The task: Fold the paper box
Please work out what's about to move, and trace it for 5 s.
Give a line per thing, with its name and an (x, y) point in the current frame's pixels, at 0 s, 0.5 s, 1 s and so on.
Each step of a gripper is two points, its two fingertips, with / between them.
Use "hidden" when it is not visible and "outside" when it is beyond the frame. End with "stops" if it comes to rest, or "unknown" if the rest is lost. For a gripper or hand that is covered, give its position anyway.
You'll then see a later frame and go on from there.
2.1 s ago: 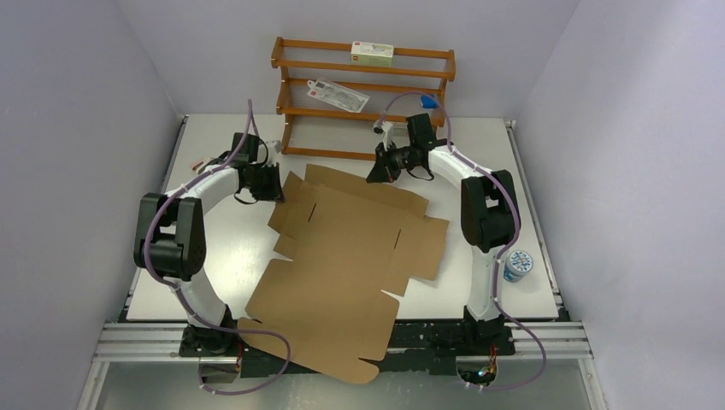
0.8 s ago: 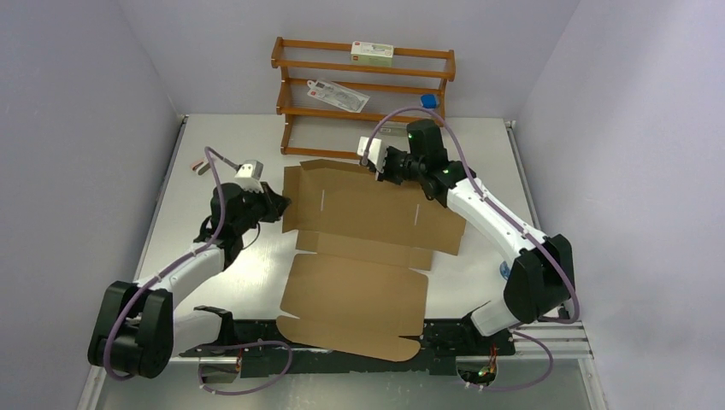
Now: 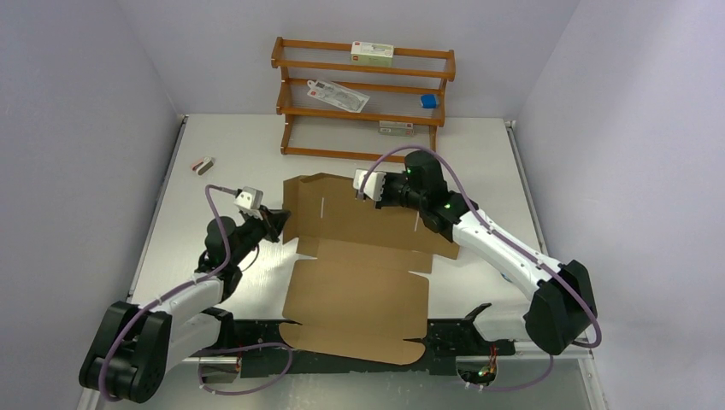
brown cardboard box: (361, 266) (359, 277) (357, 283) (364, 262) (371, 245) (370, 241) (367, 240) (366, 240) (365, 240) (366, 240) (370, 249)
robot's left gripper: (289, 211)/(290, 211) (294, 224)/(294, 225) (302, 233)/(302, 233) (307, 218)/(307, 219) (314, 219)/(316, 220) (314, 223)/(322, 228) (288, 196)/(300, 201) (256, 178)/(270, 180) (257, 172)/(269, 173) (282, 181)/(291, 185) (293, 188)/(299, 192)
robot's right gripper: (370, 181)/(370, 181) (368, 193)/(368, 193) (364, 204)/(364, 204) (360, 184)/(360, 184) (362, 186)/(362, 186) stops

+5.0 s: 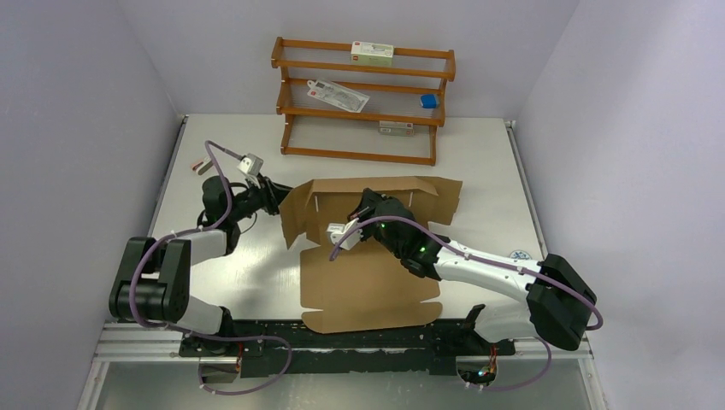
brown cardboard box: (370, 249) (374, 253) (381, 256) (384, 258) (387, 251) (387, 241) (394, 247) stops
robot's left gripper: (295, 191)/(300, 194) (303, 200)/(308, 201) (301, 223)/(308, 225) (297, 228)/(306, 230) (303, 196)/(313, 196) (309, 172)/(319, 172) (314, 201)/(323, 202) (304, 201)/(315, 203) (299, 208)/(312, 208) (281, 204)/(299, 201) (287, 215)/(304, 211)
robot's right gripper: (363, 191)/(363, 191) (362, 194)/(362, 194) (364, 195)/(364, 195) (363, 195)/(363, 195) (365, 175)/(365, 175) (376, 164)/(376, 164) (382, 178)/(382, 178) (378, 180)/(378, 175) (378, 182)/(383, 159) (366, 198)/(379, 170) (372, 194)/(398, 176)

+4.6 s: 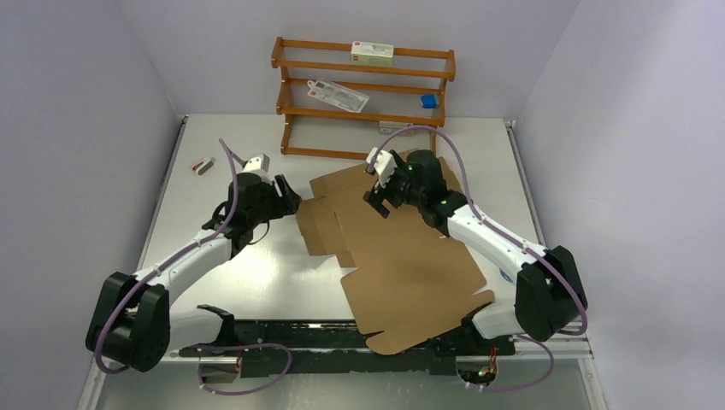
brown cardboard box: (398, 248) (398, 248) (392, 248) (369, 238) (368, 236) (368, 236) (364, 239) (359, 249) (351, 257) (364, 249) (360, 257)
robot's left gripper: (281, 201)/(300, 198) (290, 218)/(304, 215) (301, 213)/(303, 213) (299, 181)/(300, 181) (299, 181)/(300, 181) (299, 181)/(300, 181) (297, 182)/(297, 182) (301, 181)/(301, 181) (300, 186)/(301, 187) (312, 194)/(313, 195) (319, 208)/(320, 209)
robot's right gripper: (367, 199)/(383, 173) (372, 194)/(399, 178) (370, 188)/(398, 177) (371, 160)/(400, 142) (380, 162)/(401, 141) (383, 155)/(392, 141) (390, 164)/(394, 157) (391, 177)/(392, 176) (383, 188)/(383, 188) (382, 180)/(382, 180) (382, 201)/(382, 201)

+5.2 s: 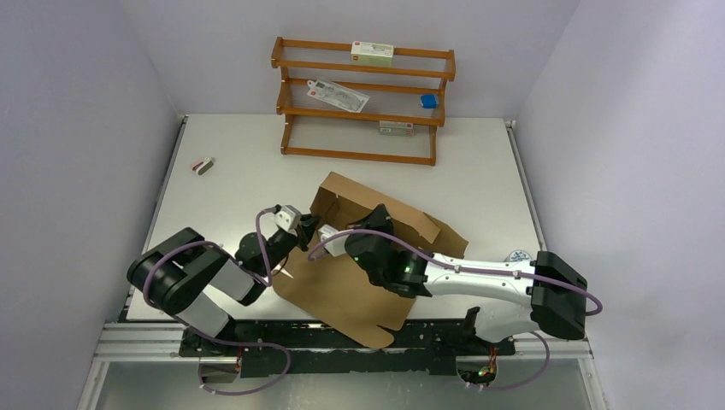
brown cardboard box: (362, 256) (361, 258) (360, 258) (359, 258) (359, 258) (358, 258) (357, 258) (354, 257) (352, 256) stops
robot's left gripper: (321, 215)/(323, 216) (319, 216)/(328, 223) (298, 193)/(314, 205) (279, 170)/(294, 178) (295, 186)/(307, 195) (306, 196)/(315, 206) (318, 199)/(326, 209) (324, 196)/(331, 205) (329, 192)/(335, 199) (330, 189)/(335, 193) (324, 186)/(328, 188)

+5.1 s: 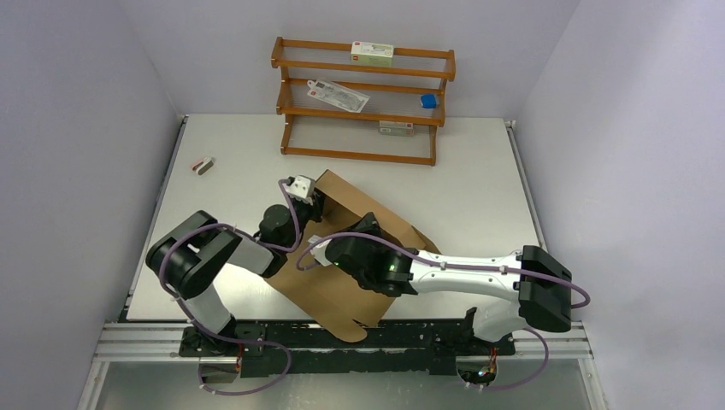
brown cardboard box: (347, 254) (345, 253) (346, 251) (350, 251) (357, 249) (359, 246) (356, 244) stops
robot's left gripper: (322, 186)/(326, 188) (313, 187)/(318, 187) (307, 188)/(312, 188) (308, 190)/(312, 190) (311, 192)/(313, 193) (310, 191)/(311, 192) (308, 189)/(309, 189) (309, 188)/(311, 188) (312, 187)/(313, 187) (314, 187)/(315, 187) (313, 193)/(317, 195)
robot's right gripper: (368, 216)/(368, 214) (362, 215)/(362, 213) (359, 214)/(359, 213) (366, 223)/(365, 213) (390, 223)/(391, 213) (393, 221)/(393, 219) (385, 210)/(393, 189) (386, 210)/(388, 189) (387, 200)/(387, 189) (392, 193)/(392, 192) (393, 195)/(393, 194)

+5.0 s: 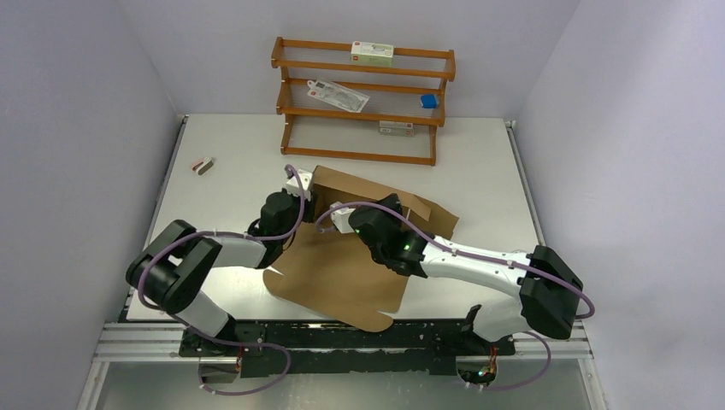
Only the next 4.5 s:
robot's left gripper: (313, 193)/(317, 195) (312, 197)/(318, 199) (314, 193)/(321, 194) (317, 191)/(322, 192) (315, 191)/(319, 191) (307, 196)/(316, 196) (293, 197)/(311, 197) (278, 186)/(303, 185) (285, 173)/(308, 171) (295, 169)/(316, 167)
robot's right gripper: (393, 195)/(393, 194) (392, 196)/(392, 196) (391, 198)/(391, 198) (390, 200)/(390, 200) (387, 201)/(387, 200) (385, 207)/(386, 202) (377, 221)/(386, 197) (369, 212)/(404, 194) (388, 201)/(422, 205) (385, 189)/(414, 198)

